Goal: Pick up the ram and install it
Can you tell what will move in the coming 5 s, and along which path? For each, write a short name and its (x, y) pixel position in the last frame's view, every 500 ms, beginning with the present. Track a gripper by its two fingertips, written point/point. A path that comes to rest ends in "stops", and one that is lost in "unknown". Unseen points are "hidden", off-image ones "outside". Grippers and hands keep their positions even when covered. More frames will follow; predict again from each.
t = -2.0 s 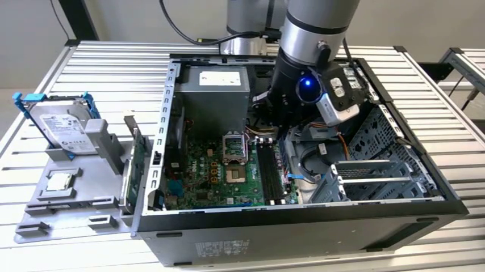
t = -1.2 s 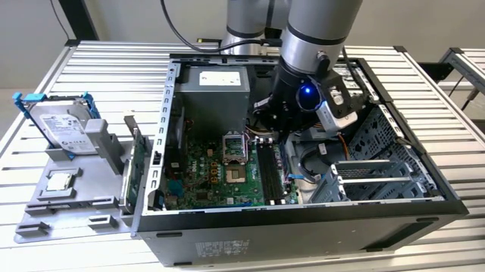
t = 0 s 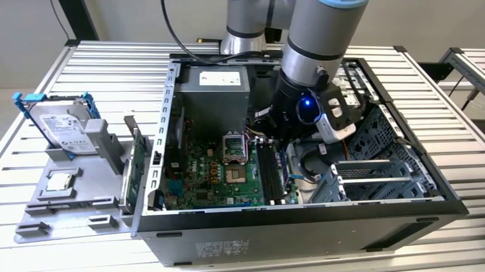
gripper: (281, 149)/(281, 149) (280, 152)/(280, 152) (280, 155)/(280, 155) (279, 156)/(279, 156) (277, 157)/(277, 157) stops

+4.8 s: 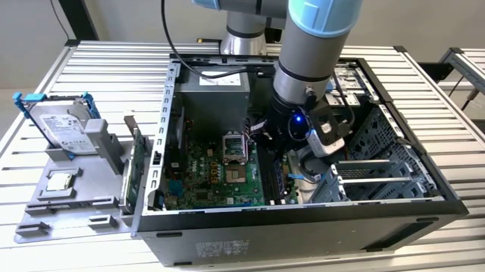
gripper: (277, 159)/(277, 159) (276, 160)/(276, 160) (276, 160)/(276, 160) (276, 160)/(276, 160) (276, 160)/(276, 160) (277, 160)/(277, 160) (277, 159)/(277, 159) (276, 161)/(276, 161) (276, 162)/(276, 162) (296, 158)/(256, 159) (298, 153)/(257, 154)

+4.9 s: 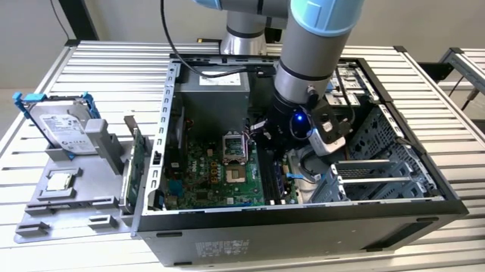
gripper: (298, 154)/(257, 156) (301, 148)/(258, 149) (279, 152)/(279, 152) stops

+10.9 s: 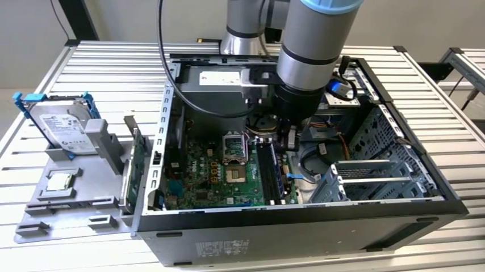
gripper: (280, 152)/(280, 152) (279, 152)/(279, 152) (278, 153)/(278, 153) (278, 154)/(278, 154) (278, 155)/(278, 155) (280, 161)/(280, 161) (280, 162)/(280, 162) (279, 164)/(279, 164) (279, 164)/(279, 164) (281, 158)/(281, 158) (283, 152)/(283, 152)

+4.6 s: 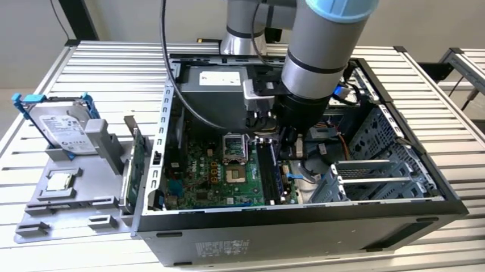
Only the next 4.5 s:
gripper: (282, 157)/(282, 157) (284, 151)/(284, 151) (285, 149)/(285, 149) (285, 148)/(285, 148) (285, 148)/(285, 148) (285, 148)/(285, 148) (286, 145)/(286, 145) (286, 143)/(286, 143) (287, 143)/(287, 143) (289, 137)/(289, 137)

